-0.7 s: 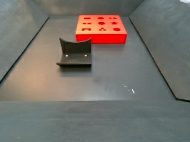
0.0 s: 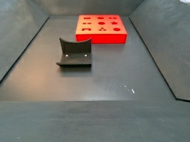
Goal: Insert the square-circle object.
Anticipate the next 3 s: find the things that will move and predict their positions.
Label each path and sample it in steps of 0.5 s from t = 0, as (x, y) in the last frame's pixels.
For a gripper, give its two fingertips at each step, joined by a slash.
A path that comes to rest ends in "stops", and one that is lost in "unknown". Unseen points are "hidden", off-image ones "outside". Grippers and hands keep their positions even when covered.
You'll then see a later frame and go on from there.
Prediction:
blue two-pronged peg: hidden (106, 1) (111, 5) (114, 8) (114, 9) (115, 10) (115, 12)
robot gripper: outside outside outside (110, 6)/(119, 6) (110, 7)/(119, 8) (110, 9)/(120, 10) (110, 11)/(120, 11)

